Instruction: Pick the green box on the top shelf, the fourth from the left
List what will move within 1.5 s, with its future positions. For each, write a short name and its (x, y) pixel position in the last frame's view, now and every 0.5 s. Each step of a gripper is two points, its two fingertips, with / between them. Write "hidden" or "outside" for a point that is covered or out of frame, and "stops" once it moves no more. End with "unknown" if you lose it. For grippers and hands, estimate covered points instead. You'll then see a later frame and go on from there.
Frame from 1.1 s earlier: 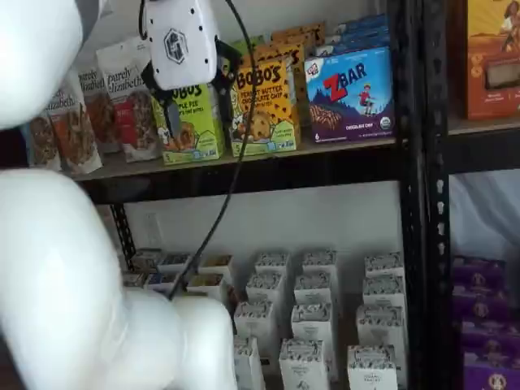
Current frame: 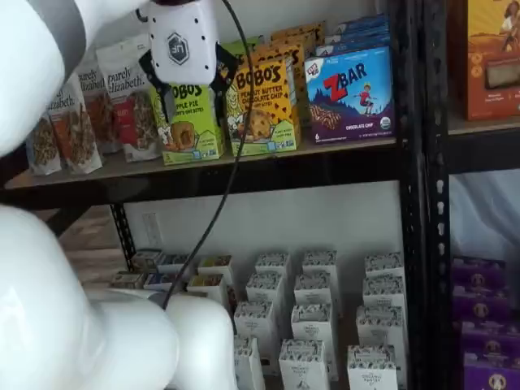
white gripper with black fingers: (170, 122)/(222, 119) (173, 106)/(223, 102) (166, 100)/(212, 98) (162, 97)/(206, 95)

